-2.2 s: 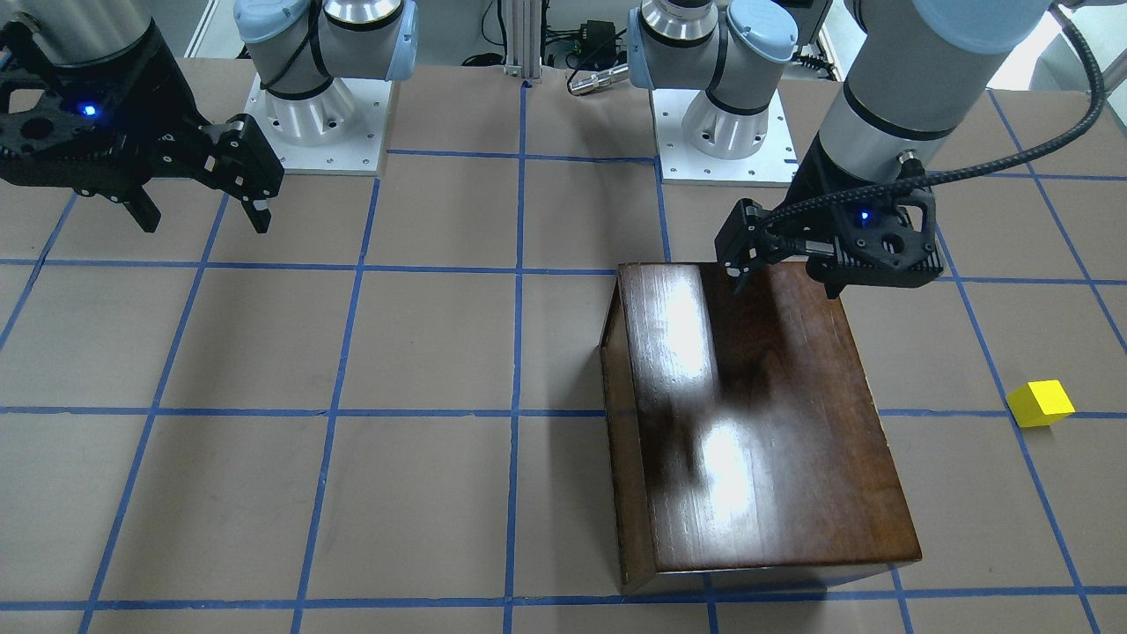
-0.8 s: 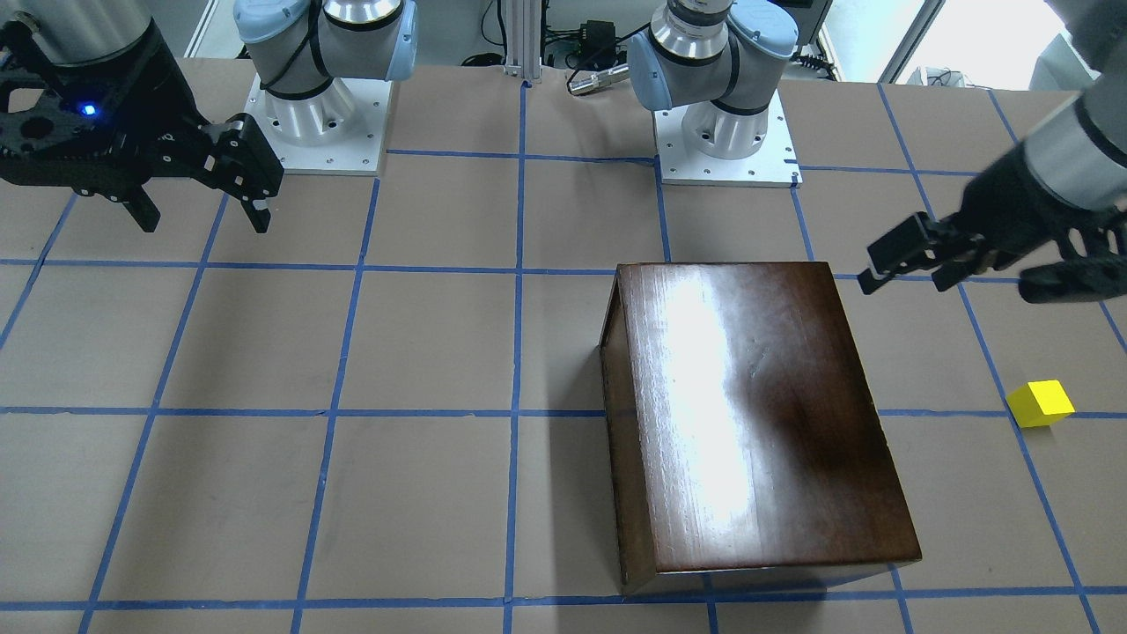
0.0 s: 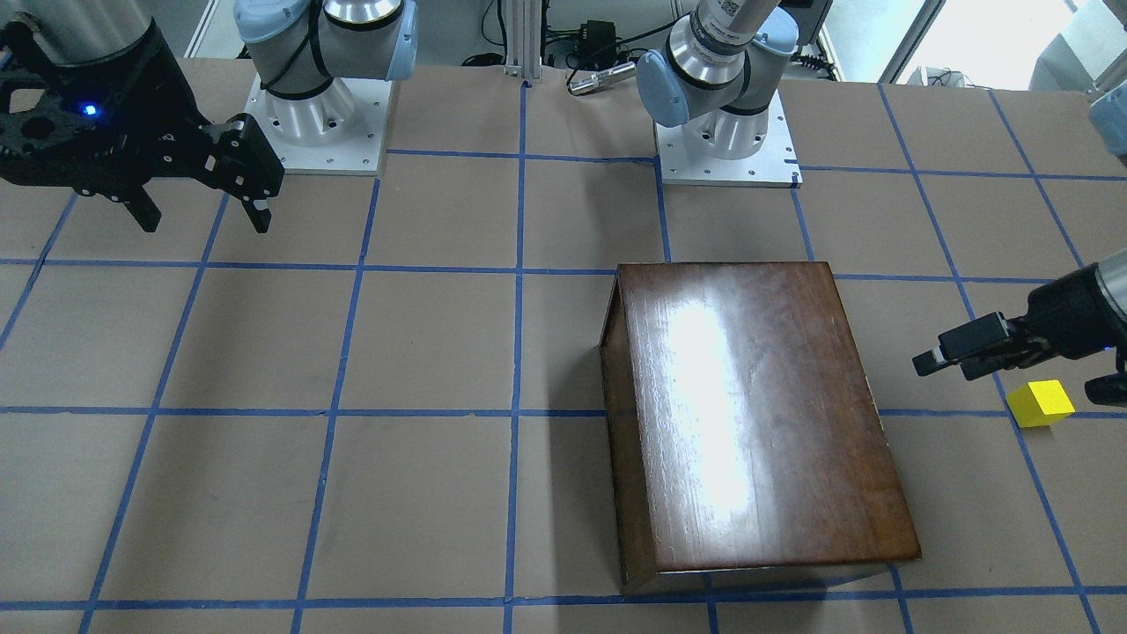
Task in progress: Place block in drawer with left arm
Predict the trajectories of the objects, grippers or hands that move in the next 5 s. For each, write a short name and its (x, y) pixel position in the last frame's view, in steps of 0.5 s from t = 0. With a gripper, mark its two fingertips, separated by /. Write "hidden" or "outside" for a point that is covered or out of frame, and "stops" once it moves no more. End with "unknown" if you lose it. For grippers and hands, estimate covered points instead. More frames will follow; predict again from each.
wooden drawer with white handle: hidden hidden hidden hidden hidden hidden hidden hidden (785, 414) (798, 413) (811, 412)
robot's left gripper: (959, 371)/(915, 367) (941, 402)/(897, 399) (921, 415)/(875, 410) (910, 419)/(865, 413) (906, 422)/(859, 413) (901, 423)/(855, 414) (898, 423)/(853, 415) (899, 422)/(854, 414) (911, 418)/(863, 412) (927, 412)/(876, 407) (935, 411)/(884, 406)

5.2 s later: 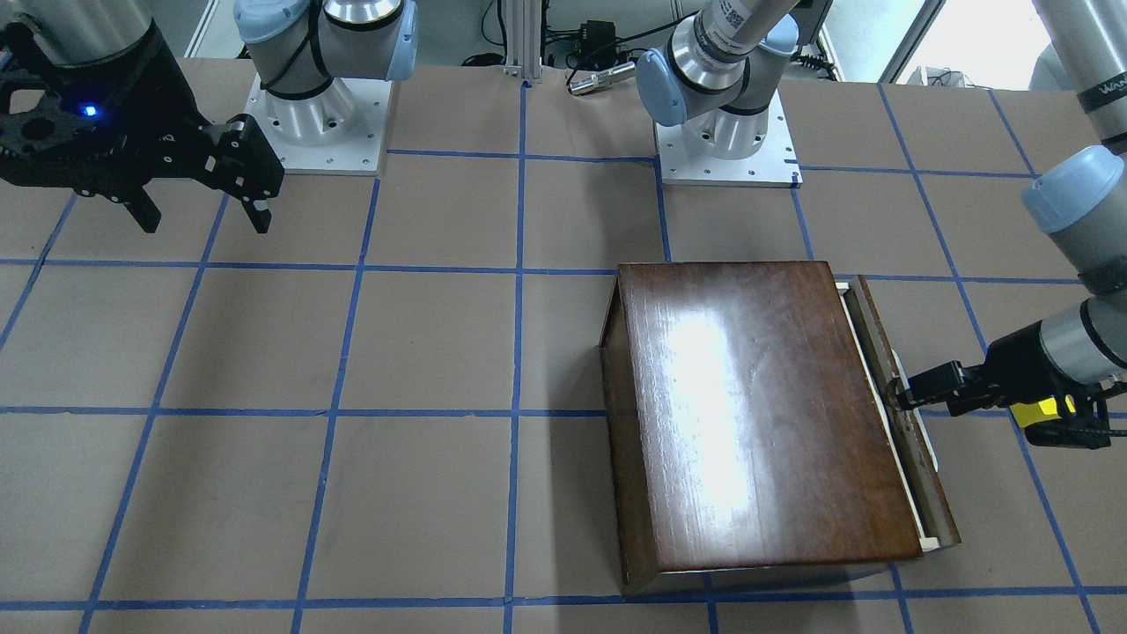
wooden drawer with white handle: (817, 412) (832, 411) (848, 411) (861, 410) (867, 409) stops
robot's left gripper: (943, 409)/(893, 406) (958, 406)/(909, 404) (977, 399)/(930, 399) (987, 394)/(942, 393) (993, 391)/(949, 391) (1005, 391)/(960, 391) (1032, 384)/(984, 383) (1119, 366)/(1056, 349) outside/(1072, 344) outside/(1076, 362) (1094, 429)/(1056, 372)

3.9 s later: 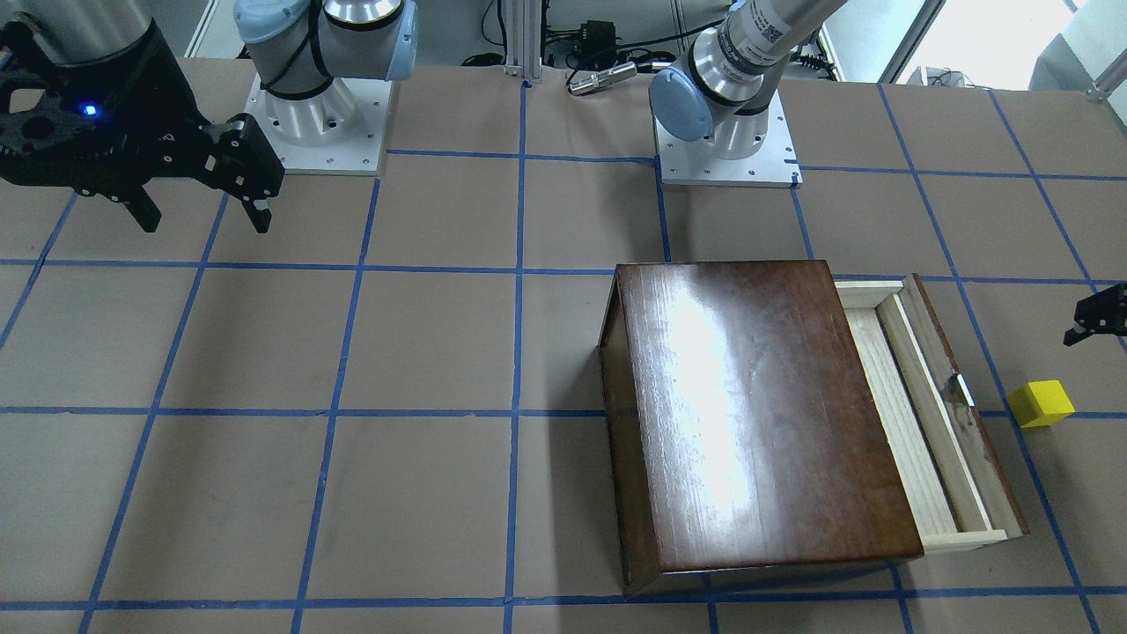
yellow block: (1041, 403) (1041, 403) (1041, 403) (1041, 403) (1041, 403) (1041, 403) (1041, 403) (1041, 403) (1039, 402) (1041, 399) (1065, 397)
robot's left gripper: outside/(1067, 342) outside/(1077, 356) (1099, 430)/(1059, 374) (1083, 421)/(1047, 365) (1062, 416)/(1029, 362) (1057, 424)/(1023, 371) (1049, 425)/(1020, 376) (1048, 428)/(1019, 380) (1041, 425)/(1018, 386) (1040, 421)/(1021, 390) (1051, 419)/(1031, 388)

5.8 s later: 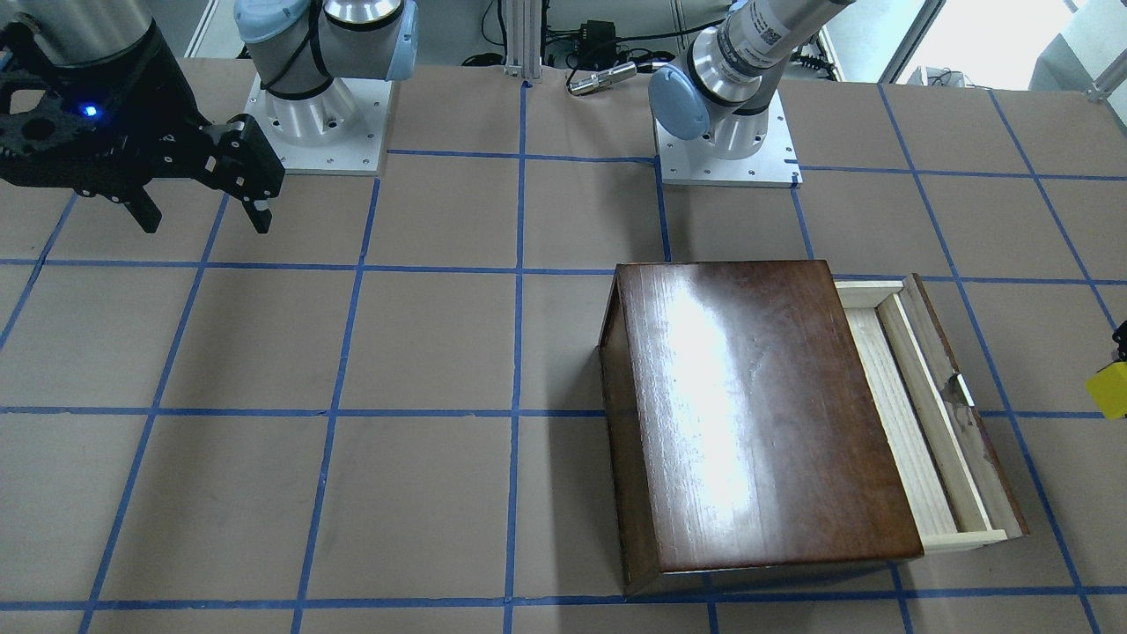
yellow block: (1115, 389) (1075, 373) (1019, 377) (962, 382) (924, 387) (915, 390) (909, 392) (905, 394) stops
robot's left gripper: (1125, 414)/(1102, 377) (1082, 403)/(1058, 362) (983, 406)/(966, 364) (939, 415)/(923, 373) (923, 416)/(908, 375) (912, 416)/(898, 377) (911, 419)/(895, 374) (926, 430)/(900, 361) (974, 414)/(922, 345) (939, 376)/(865, 314) (878, 331)/(794, 285)

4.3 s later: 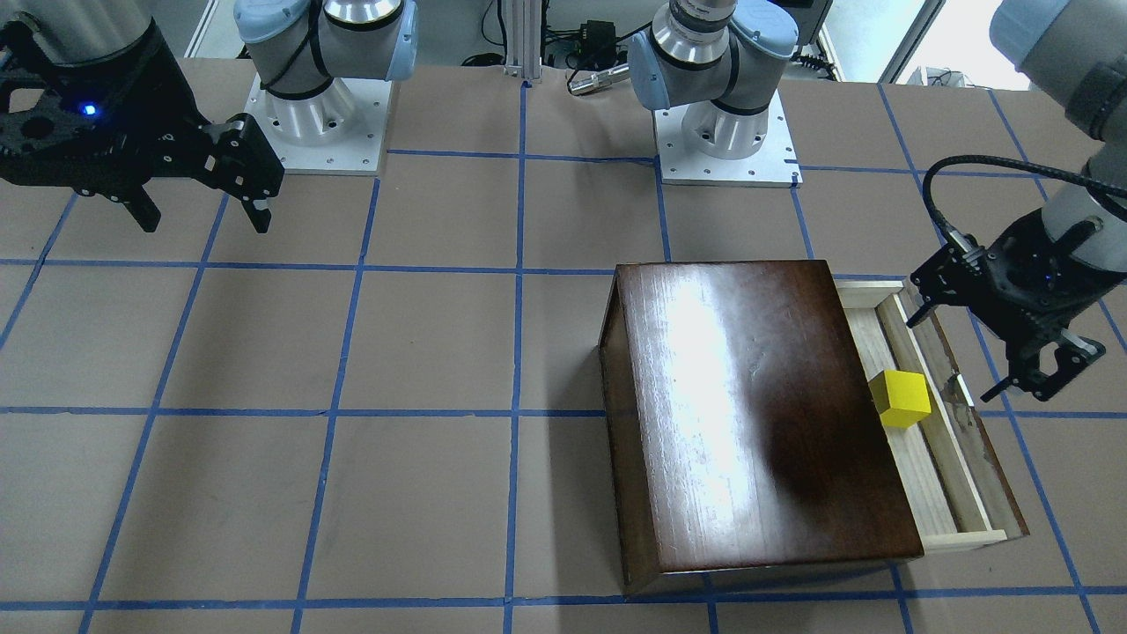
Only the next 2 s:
robot's left gripper: (980, 394)/(912, 327) (896, 349)/(817, 295) (855, 311)/(768, 278) (825, 285)/(739, 271) (830, 281)/(743, 275)

